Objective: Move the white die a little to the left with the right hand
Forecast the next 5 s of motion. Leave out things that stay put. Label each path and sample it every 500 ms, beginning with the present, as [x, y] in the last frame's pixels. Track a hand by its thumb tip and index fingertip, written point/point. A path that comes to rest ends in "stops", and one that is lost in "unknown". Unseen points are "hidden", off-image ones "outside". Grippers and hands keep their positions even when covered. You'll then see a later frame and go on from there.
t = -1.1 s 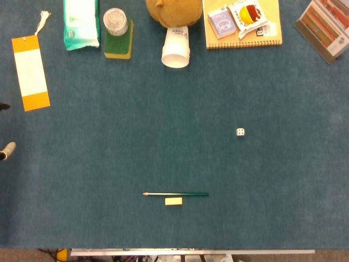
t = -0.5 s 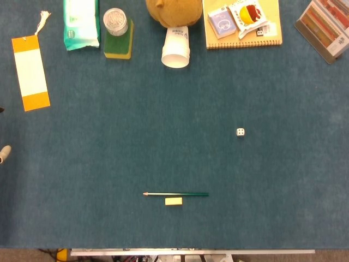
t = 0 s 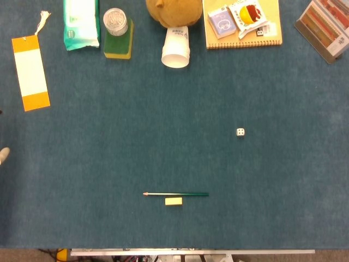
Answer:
white die: [240, 132] [240, 132] [240, 132] [240, 132] [240, 132] [240, 132] [240, 132] [238, 132] [233, 134] [230, 136] [230, 136]
left robot hand: [7, 149]/[1, 112] [7, 150]/[0, 113] [6, 151]/[0, 114] [3, 153]/[0, 116] [2, 154]/[0, 117] [2, 155]/[0, 118] [1, 156]/[0, 119] stops
right robot hand: outside outside [293, 123]/[280, 102] [281, 123]/[265, 110] [272, 126]/[254, 116] [264, 131]/[248, 123] [262, 133]/[246, 126] [256, 134]/[240, 128] [250, 133]/[233, 128] [247, 136]/[231, 132] [249, 140]/[234, 139]

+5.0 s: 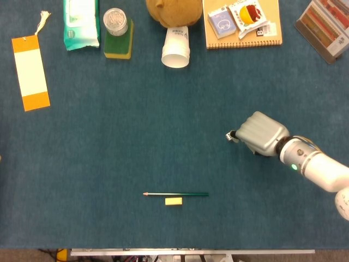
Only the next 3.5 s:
white die: [230, 136] [229, 134] [225, 130] [222, 127] stops
left robot hand: [0, 157]/[0, 121] [0, 158]/[0, 121] [1, 157]/[0, 120] [1, 158]/[0, 121] [2, 158]/[0, 121] [4, 157]/[0, 119] [24, 143]/[20, 106] [50, 130]/[52, 91]
right robot hand: [249, 140]/[234, 139] [245, 138]/[231, 136] [241, 133]/[227, 129] [241, 130]/[226, 125] [246, 132]/[231, 128] [260, 126]/[244, 118] [317, 122]/[297, 103] outside

